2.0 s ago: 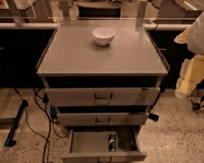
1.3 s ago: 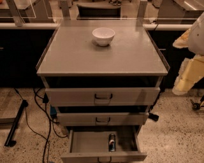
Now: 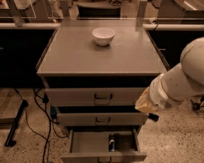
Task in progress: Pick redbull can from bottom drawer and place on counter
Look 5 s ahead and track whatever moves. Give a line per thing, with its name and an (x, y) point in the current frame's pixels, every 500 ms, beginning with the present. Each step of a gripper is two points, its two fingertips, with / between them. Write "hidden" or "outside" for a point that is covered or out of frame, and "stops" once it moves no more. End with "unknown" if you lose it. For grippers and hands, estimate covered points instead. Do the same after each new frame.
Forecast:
robot gripper: (136, 108)/(151, 108) (129, 119)/(144, 122) (129, 121)/(143, 124) (129, 125)/(140, 128) (127, 131)/(136, 136) (126, 130)/(136, 136) (127, 133)/(136, 139) (126, 136)/(133, 142) (124, 139)/(131, 145) (123, 143)/(129, 149) (123, 143)/(129, 149)

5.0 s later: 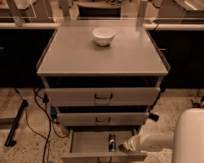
robot gripper: (123, 143)/(129, 149) (122, 142)/(127, 147) (120, 141)/(125, 146) (118, 141)/(124, 145) (115, 142)/(123, 145) (113, 142)/(123, 145) (112, 143)/(122, 145) (110, 144)/(120, 144) (108, 147)/(119, 143) (106, 149)/(117, 143) (104, 149)/(115, 143)

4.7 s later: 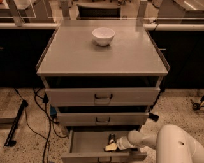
blue and silver Red Bull can: (112, 143) (112, 142) (110, 143) (108, 144) (107, 144) (108, 145) (109, 144) (110, 144) (110, 144) stops
robot gripper: (105, 149)/(116, 143) (103, 150)/(115, 143) (104, 150)/(113, 143) (106, 149)/(113, 144) (106, 149)/(112, 144) (107, 148)/(113, 144) (109, 148)/(114, 143) (110, 147)/(116, 142) (111, 147)/(116, 142) stops

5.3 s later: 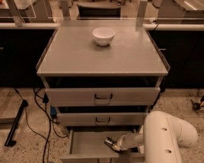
robot gripper: (113, 147)/(117, 141) (113, 147)/(117, 140) (113, 147)/(117, 139) (113, 146)/(117, 139) (113, 146)/(117, 139) (114, 146)/(117, 139) (114, 151)/(119, 136) (114, 151)/(119, 136) (114, 148)/(119, 138) stops

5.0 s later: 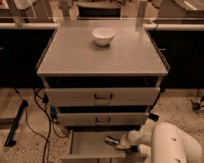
blue and silver Red Bull can: (114, 142) (112, 143) (111, 145) (111, 144) (114, 141) (115, 138) (114, 136) (114, 135) (113, 134) (115, 132) (114, 130)
robot gripper: (115, 148)/(119, 138) (114, 149)/(118, 140) (113, 150)/(117, 140) (113, 149)/(117, 138) (116, 147)/(120, 136) (117, 145)/(122, 133) (115, 143)/(121, 131) (115, 142)/(121, 131) (115, 141)/(121, 131) (115, 140)/(122, 132) (113, 138)/(121, 131)

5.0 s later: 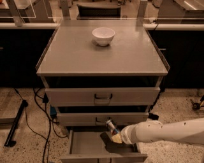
blue and silver Red Bull can: (114, 130) (115, 129) (117, 127) (119, 124) (120, 122) (124, 115) (129, 106) (133, 90) (133, 86) (131, 73) (127, 66)
robot gripper: (113, 138)/(121, 131) (113, 137)/(121, 131) (113, 133)/(122, 131) (115, 130)/(124, 130) (116, 128)/(125, 129) (118, 120)/(128, 124) (121, 110)/(132, 115) (123, 95)/(136, 100) (123, 91)/(136, 96) (120, 78)/(135, 83) (118, 69)/(132, 74)

